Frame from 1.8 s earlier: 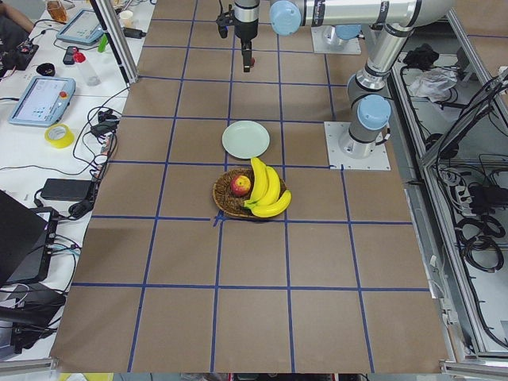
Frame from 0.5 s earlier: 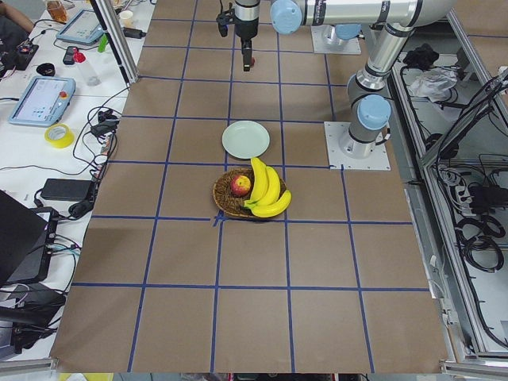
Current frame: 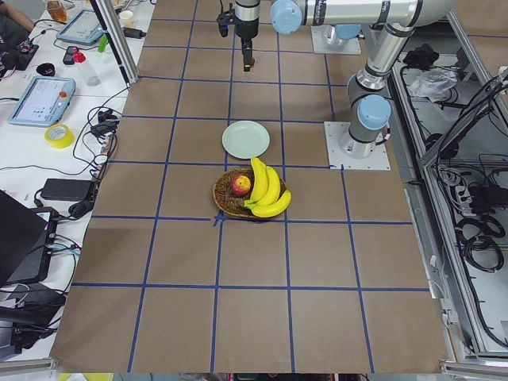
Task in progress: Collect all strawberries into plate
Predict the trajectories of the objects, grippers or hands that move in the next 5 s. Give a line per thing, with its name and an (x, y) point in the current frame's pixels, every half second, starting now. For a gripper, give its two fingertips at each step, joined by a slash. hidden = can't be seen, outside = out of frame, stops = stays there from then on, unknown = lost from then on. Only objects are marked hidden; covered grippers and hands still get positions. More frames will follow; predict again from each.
red strawberry: (252, 61) (252, 61) (252, 61) (252, 61) (252, 61) (250, 62) (248, 63) (246, 65) (248, 74) (251, 85) (254, 96)
robot's right gripper: outside outside (240, 7)/outside (239, 47)/(234, 37) (245, 63)/(237, 54) (249, 68)/(242, 61) (251, 71)/(247, 66) (248, 70)/(246, 67) (248, 84)/(247, 80) (255, 100)/(255, 96) (252, 94)/(252, 83)

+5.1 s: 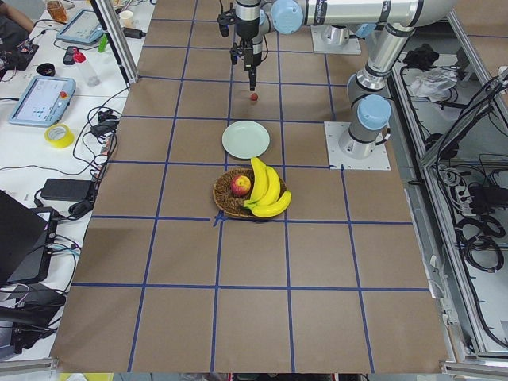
robot's right gripper: (252, 91)/(252, 80) (248, 63)/(250, 52) (252, 61)/(253, 49) (253, 65)/(254, 54) (251, 66)/(252, 56) (252, 67)/(252, 58) (252, 67)/(252, 60) (251, 66)/(251, 61) (247, 67)/(248, 63) (252, 85)/(253, 81) (254, 93)/(255, 89)

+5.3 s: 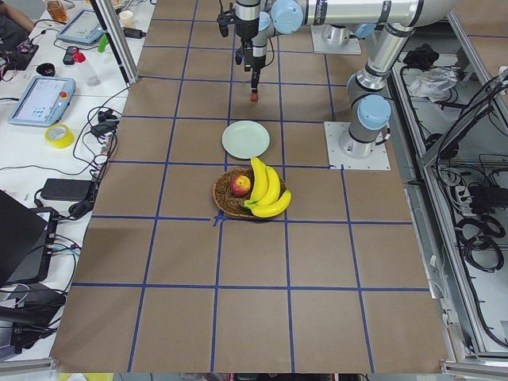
robot's right gripper: (254, 94)/(256, 85) (247, 66)/(249, 55) (239, 31)/(240, 21) (243, 31)/(246, 21) (245, 37)/(248, 28) (248, 38)/(250, 30) (250, 37)/(251, 32) (247, 34)/(248, 29) (240, 38)/(240, 34) (240, 60)/(241, 56) (236, 83)/(238, 79)

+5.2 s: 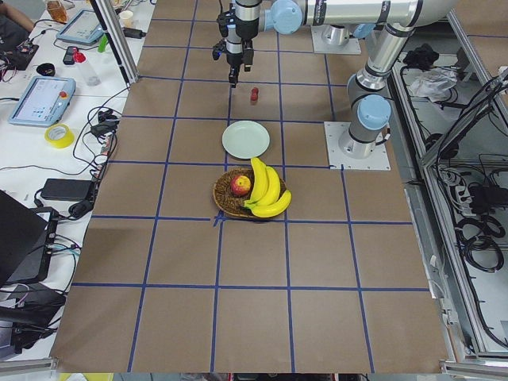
red strawberry: (233, 83) (234, 91) (234, 97) (235, 100) (236, 102) stops
robot's left gripper: (247, 72)/(245, 57) (247, 72)/(245, 57) (247, 72)/(245, 57) (247, 72)/(245, 56) (245, 74)/(243, 58) (233, 89)/(229, 73) (226, 102)/(220, 87) (226, 107)/(221, 92) (232, 111)/(227, 97) (235, 111)/(232, 101) (234, 105)/(233, 104)
robot's right gripper: (234, 88)/(235, 84) (237, 94)/(239, 90) (238, 95)/(244, 85) (241, 60)/(245, 48) (238, 16)/(241, 5) outside outside outside stops

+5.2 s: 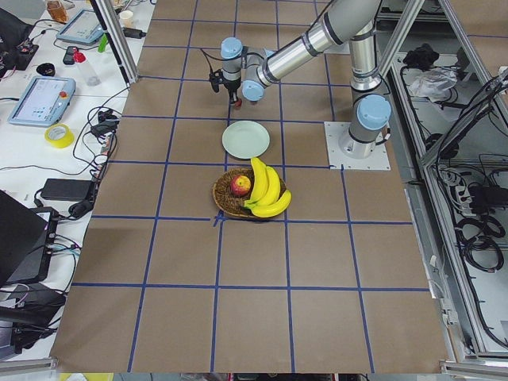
red strawberry: (238, 102) (238, 102) (239, 103) (240, 103) (236, 101) (233, 101) (237, 119) (239, 132) (239, 138) (238, 144) (238, 145)
robot's left gripper: (233, 103)/(233, 103) (228, 99)/(227, 97) (238, 106)/(235, 96) (243, 111)/(239, 98) (240, 106)/(238, 101) (235, 105)/(233, 100) (238, 124)/(237, 119) (245, 138)/(243, 131) (243, 134)/(239, 120) (244, 111)/(237, 99) (252, 104)/(241, 93)

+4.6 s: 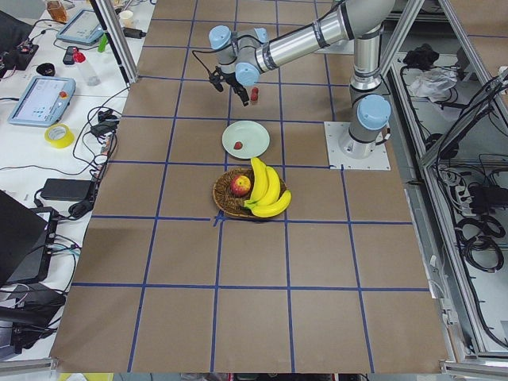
red strawberry: (254, 97) hidden hidden hidden hidden hidden (244, 100) (239, 116) (235, 127) (234, 131) (233, 135)
robot's left gripper: (246, 106)/(238, 95) (254, 104)/(243, 94) (258, 105)/(245, 96) (263, 106)/(250, 96) (263, 105)/(254, 98) (259, 103)/(255, 99) (247, 103)/(243, 99) (239, 120)/(236, 116) (244, 134)/(241, 130) (248, 134)/(239, 122) (246, 110)/(238, 97)

